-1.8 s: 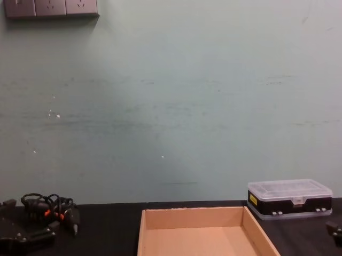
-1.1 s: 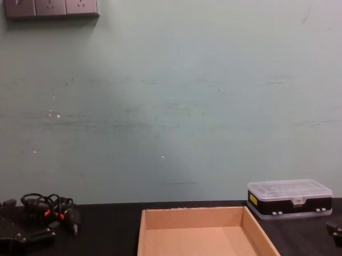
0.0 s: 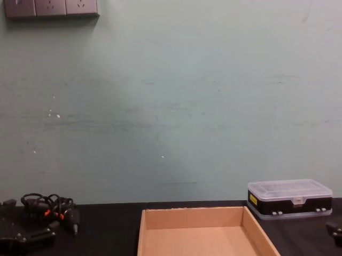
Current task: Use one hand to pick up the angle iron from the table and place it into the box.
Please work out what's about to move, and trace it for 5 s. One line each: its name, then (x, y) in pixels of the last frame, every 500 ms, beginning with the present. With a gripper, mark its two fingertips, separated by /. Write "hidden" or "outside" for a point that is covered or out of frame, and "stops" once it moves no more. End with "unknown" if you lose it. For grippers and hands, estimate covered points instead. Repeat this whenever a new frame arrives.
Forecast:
robot's right gripper: (330, 227)/outside (330, 227)/outside (336, 231)/outside (312, 231)/outside outside outside outside outside outside outside outside

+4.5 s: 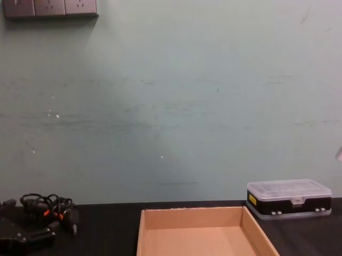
silver angle bracket: hidden hidden hidden (281, 220) (256, 217) (231, 214) (212, 237) stops
robot's right gripper: outside outside (313, 235)/(315, 232) (287, 207)/(290, 205) (250, 201)/(252, 199) (238, 204)/(241, 202) (232, 208)/(242, 199) (227, 214)/(249, 194) (230, 220)/(257, 196) outside/(260, 227) outside

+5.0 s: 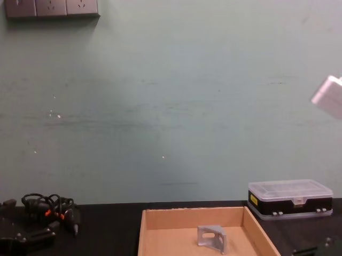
silver angle bracket: hidden hidden hidden hidden hidden hidden hidden hidden (262, 234) (255, 218) (233, 209)
robot's right gripper: outside outside outside outside outside outside outside outside (245, 243)/(254, 226) (238, 211)/(248, 197) (216, 202)/(226, 190)

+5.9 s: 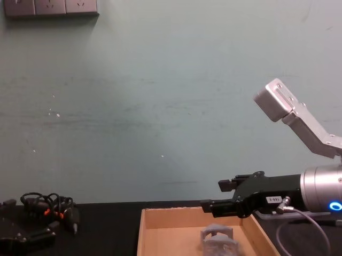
robot's right gripper: (204, 206)/(220, 187) (203, 212)/(225, 186) (188, 226)/(212, 196) outside/(195, 230) outside outside outside outside outside outside outside

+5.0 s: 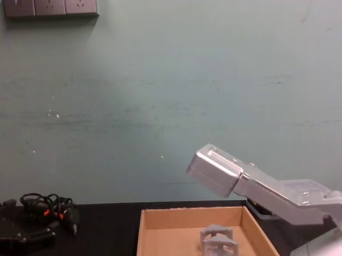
silver angle bracket: hidden hidden hidden (216, 218) (209, 216) (205, 217) (207, 230) (210, 243) (212, 253) stops
robot's right gripper: outside outside (205, 231)/(220, 211) (212, 223)/(227, 207) (200, 217)/(214, 201) (196, 220)/(215, 200) (193, 225)/(220, 195) (193, 226)/(221, 196) (209, 223)/(241, 191) (226, 218)/(261, 183) (226, 218)/(261, 183)

